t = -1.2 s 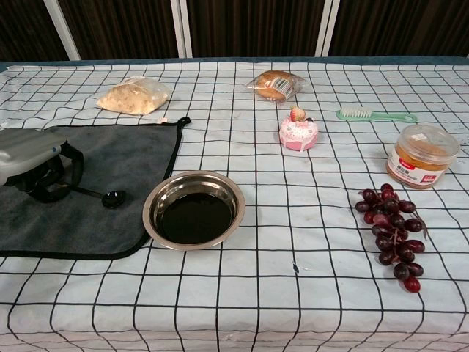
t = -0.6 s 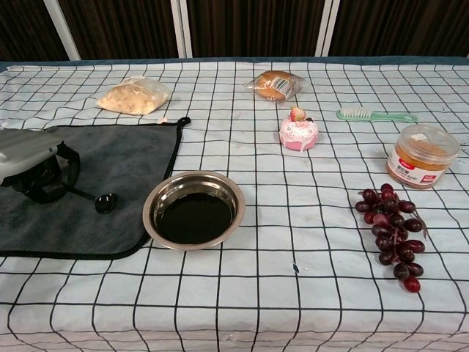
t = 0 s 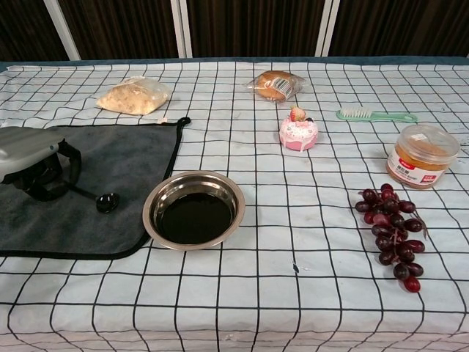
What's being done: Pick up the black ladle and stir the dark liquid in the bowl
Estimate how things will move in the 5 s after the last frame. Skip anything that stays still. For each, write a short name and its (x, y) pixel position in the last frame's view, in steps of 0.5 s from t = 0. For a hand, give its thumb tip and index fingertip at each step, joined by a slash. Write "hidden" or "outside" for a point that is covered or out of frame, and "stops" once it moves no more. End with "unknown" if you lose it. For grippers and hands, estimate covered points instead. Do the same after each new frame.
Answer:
black ladle: (85, 193) (96, 164) (111, 122) (182, 132) (195, 173) (196, 183) (208, 189) (207, 200) (192, 208) (179, 196) (208, 193)
five-fingered robot hand: (65, 188)/(73, 181) (74, 153)/(83, 146) (87, 104)/(97, 98) (169, 88)/(181, 83) (188, 135)/(200, 130) (191, 148)/(202, 142) (203, 155)/(215, 150) (206, 167)/(218, 162) (193, 175)/(205, 170) (172, 157)/(184, 151) (204, 157)/(216, 151)

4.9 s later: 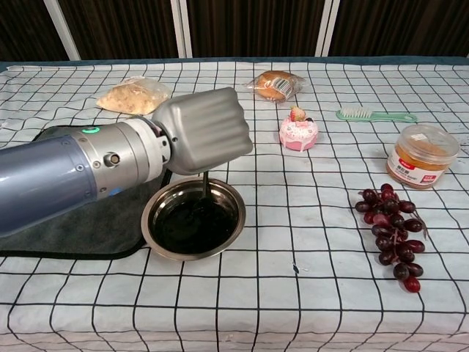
black ladle: (205, 189) (218, 208) (177, 205) (188, 183) (220, 193) (205, 201) (177, 185) (216, 183) (223, 195) (204, 200) (198, 206)
five-fingered robot hand: (200, 152)/(212, 147) (219, 175)/(231, 170) (172, 169)/(185, 164) (185, 147)/(196, 142) (220, 159)/(232, 154) (203, 165)/(215, 159) (174, 147)/(187, 141) (216, 148)/(227, 143) (225, 160)/(237, 155) (198, 158)/(224, 149) (156, 142)/(229, 100)

